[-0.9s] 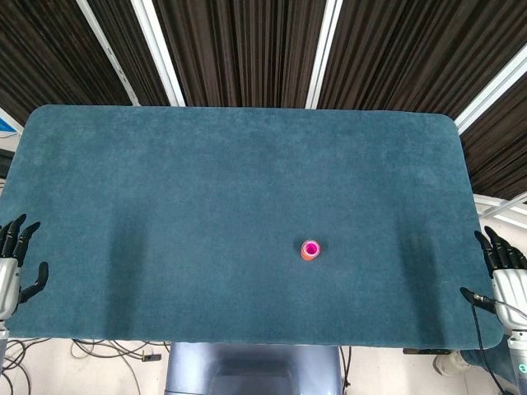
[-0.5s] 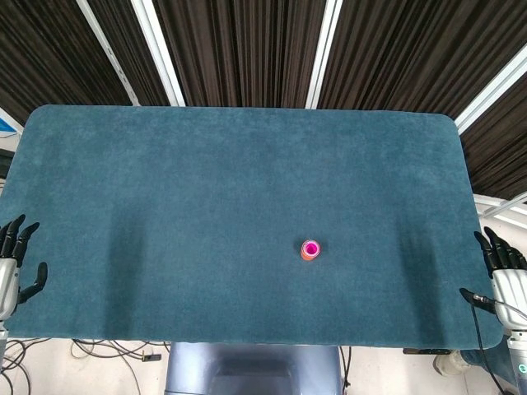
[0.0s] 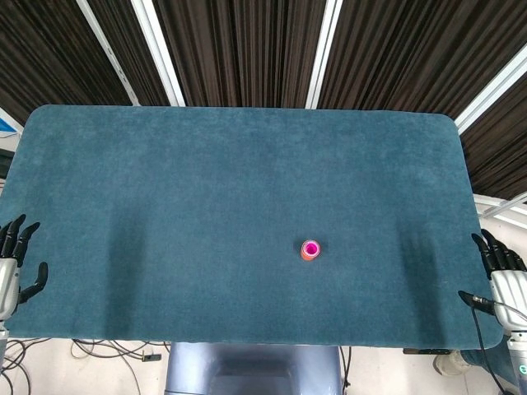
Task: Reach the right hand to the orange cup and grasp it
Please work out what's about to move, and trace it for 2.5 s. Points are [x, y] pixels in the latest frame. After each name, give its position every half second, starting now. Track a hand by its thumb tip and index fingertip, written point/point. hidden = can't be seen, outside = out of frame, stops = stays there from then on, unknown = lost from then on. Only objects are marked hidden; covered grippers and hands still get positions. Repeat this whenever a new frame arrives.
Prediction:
right robot hand: [459, 292]/[473, 235] [454, 293]/[464, 235] [389, 274]/[381, 216] [343, 270]/[333, 221] [324, 269]/[314, 228] [313, 265]/[306, 235]

